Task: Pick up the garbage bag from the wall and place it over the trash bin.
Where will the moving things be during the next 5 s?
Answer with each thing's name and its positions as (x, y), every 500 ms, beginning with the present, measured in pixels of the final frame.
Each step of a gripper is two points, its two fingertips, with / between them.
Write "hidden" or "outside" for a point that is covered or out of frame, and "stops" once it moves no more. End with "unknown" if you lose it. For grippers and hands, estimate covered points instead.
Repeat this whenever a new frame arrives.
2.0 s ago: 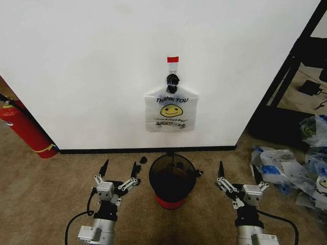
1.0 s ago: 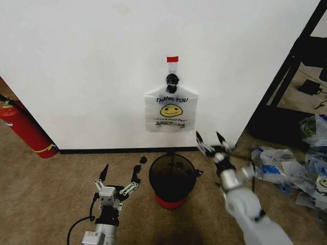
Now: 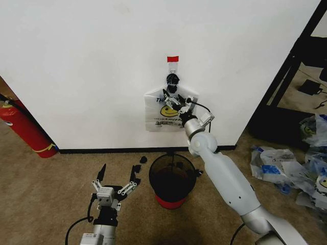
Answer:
robot's right gripper: (178, 94)/(166, 89) (176, 92)/(163, 87) (175, 90)/(163, 86) (176, 91)/(164, 87) (174, 90)/(161, 86) (172, 89)/(160, 85) (169, 88)/(164, 86) (168, 88)/(168, 88) (167, 96)/(167, 96) (173, 90)/(172, 90) (176, 91)/(169, 89)

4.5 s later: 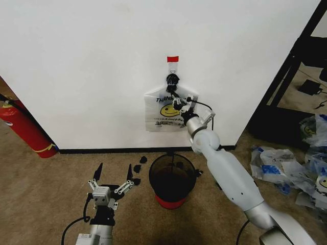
translucent smiley plastic bag with blue handles: (171, 109) (171, 109) (171, 109) (171, 109) (171, 109) (172, 109) (170, 110) (168, 111) (166, 113) (170, 112) (173, 114)
robot's left gripper: (103, 164)/(129, 165) (103, 164)/(129, 164) (103, 164)/(128, 164) (103, 164)/(128, 164) (104, 164)/(130, 165) (105, 164)/(130, 165) (105, 164)/(130, 164) (103, 161)/(128, 160) (104, 159)/(128, 159) (105, 158)/(129, 158) (103, 157)/(127, 157)
robot's right gripper: (173, 90)/(172, 90) (176, 91)/(169, 89) (175, 90)/(164, 87) (174, 88)/(163, 86) (170, 88)/(167, 87) (172, 87)/(172, 87) (174, 97)/(174, 97) (176, 108)/(176, 108) (177, 126)/(176, 126) (177, 140)/(177, 140) (179, 152)/(179, 152)

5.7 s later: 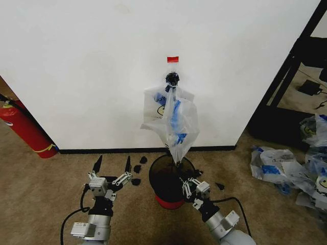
translucent smiley plastic bag with blue handles: (174, 121) (173, 119) (172, 116) (171, 113) stops
robot's left gripper: (103, 156)/(127, 157) (101, 157)/(126, 157) (104, 152)/(129, 153) (128, 126)/(152, 134) (149, 114)/(168, 127) (165, 111)/(181, 125) (174, 117)/(190, 130) (169, 118)/(183, 128) (175, 119)/(185, 128) (167, 118)/(176, 126) (163, 119)/(169, 125)
robot's right gripper: (178, 170)/(178, 170) (179, 176)/(178, 176) (181, 161)/(181, 161) (175, 145)/(175, 145) (176, 141)/(176, 141) (179, 142)/(179, 142) (181, 144)/(180, 144) (183, 143)/(182, 143) (183, 143)/(183, 143) (182, 142)/(182, 142) (182, 140)/(182, 140)

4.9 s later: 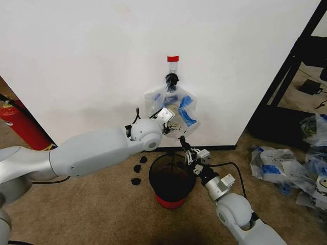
translucent smiley plastic bag with blue handles: (173, 112) (173, 111) (174, 111) (176, 111) (177, 112) (177, 112) (177, 113) (176, 113) (176, 114) (176, 117) (176, 123)
robot's left gripper: (163, 118)/(171, 125) (163, 122)/(164, 123) (164, 118)/(164, 118) (175, 103)/(175, 103) (172, 105)/(172, 105) (175, 107)/(175, 107) (175, 107)/(175, 107) (176, 108)/(176, 108) (172, 109)/(172, 109) (167, 119)/(167, 119) (166, 131)/(167, 131)
robot's right gripper: (182, 141)/(182, 141) (182, 139)/(182, 139) (184, 138)/(184, 138) (189, 136)/(189, 136) (207, 133)/(205, 133) (216, 107)/(203, 113) (202, 103)/(185, 113) (197, 107)/(190, 111) (198, 109)/(198, 109) (201, 119)/(201, 119) (205, 135)/(205, 135)

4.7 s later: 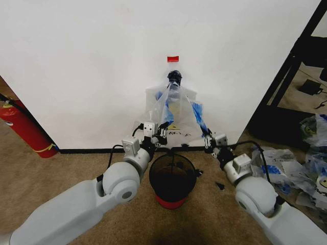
translucent smiley plastic bag with blue handles: (175, 119) (177, 126) (182, 133) (189, 134) (189, 141) (184, 153) (178, 156) (175, 160) (175, 165) stops
robot's left gripper: (167, 123)/(167, 123) (166, 132)/(166, 132) (167, 139)/(167, 139) (172, 120)/(172, 120) (174, 109)/(174, 109) (156, 121)/(156, 121) (147, 137)/(147, 137) (146, 138)/(146, 138) (142, 144)/(147, 144) (134, 144)/(150, 146) (128, 166)/(148, 164)
robot's right gripper: (202, 126)/(202, 126) (208, 135)/(208, 135) (210, 141)/(210, 141) (222, 120)/(222, 120) (231, 107)/(231, 107) (220, 119)/(220, 119) (203, 129)/(203, 129) (194, 129)/(194, 129) (199, 139)/(199, 139) (196, 139)/(196, 139) (197, 140)/(197, 140)

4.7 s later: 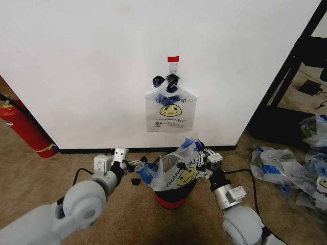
translucent smiley plastic bag with blue handles: (174, 168) (175, 167) (176, 166) (176, 165) (174, 162) (174, 161) (179, 164) (182, 166) (180, 170) (182, 182) (179, 186)
robot's left gripper: (125, 154)/(144, 158) (134, 170)/(152, 166) (137, 170)/(153, 166) (143, 167)/(149, 166) (144, 156)/(144, 156) (145, 155)/(145, 155) (147, 157)/(148, 157) (149, 157)/(149, 157) (149, 157)/(149, 157) (149, 156)/(149, 156) (148, 154)/(148, 154)
robot's right gripper: (196, 139)/(196, 139) (196, 140)/(196, 140) (197, 139)/(197, 139) (198, 138)/(198, 139) (197, 137)/(197, 137) (198, 135)/(198, 135) (205, 142)/(204, 142) (225, 153)/(212, 156) (216, 158)/(196, 169) (200, 175)/(190, 205) (220, 154)/(214, 181)

